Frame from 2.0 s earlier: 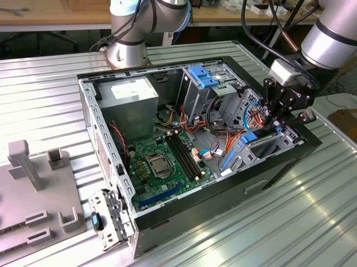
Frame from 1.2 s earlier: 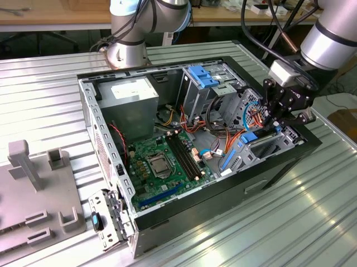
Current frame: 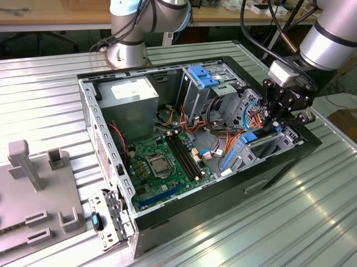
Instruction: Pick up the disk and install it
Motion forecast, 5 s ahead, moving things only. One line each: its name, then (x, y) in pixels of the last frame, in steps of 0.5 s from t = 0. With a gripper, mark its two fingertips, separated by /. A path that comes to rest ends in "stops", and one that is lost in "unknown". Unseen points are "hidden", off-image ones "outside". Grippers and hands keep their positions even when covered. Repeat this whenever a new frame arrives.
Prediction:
gripper: (265, 126)/(267, 128) (265, 126)/(267, 128) (264, 124)/(268, 129) (267, 121)/(271, 126) (268, 120)/(272, 125) (270, 122)/(270, 122) (270, 122)/(270, 122) (270, 122)/(270, 122) (266, 123)/(266, 123) (267, 121)/(267, 121) (270, 116)/(271, 117)

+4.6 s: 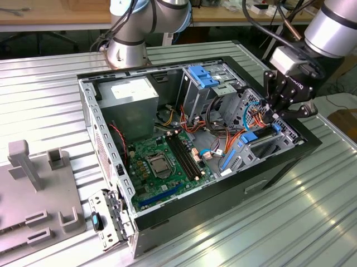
gripper: (268, 120)/(268, 120) (271, 115)/(271, 115) (275, 111)/(275, 111) (276, 110)/(276, 110) (271, 105)/(272, 105) (265, 99)/(265, 99) (265, 96)/(265, 97) (265, 97)/(265, 97) (263, 95)/(267, 99) (259, 93)/(267, 100) (259, 95)/(267, 102)

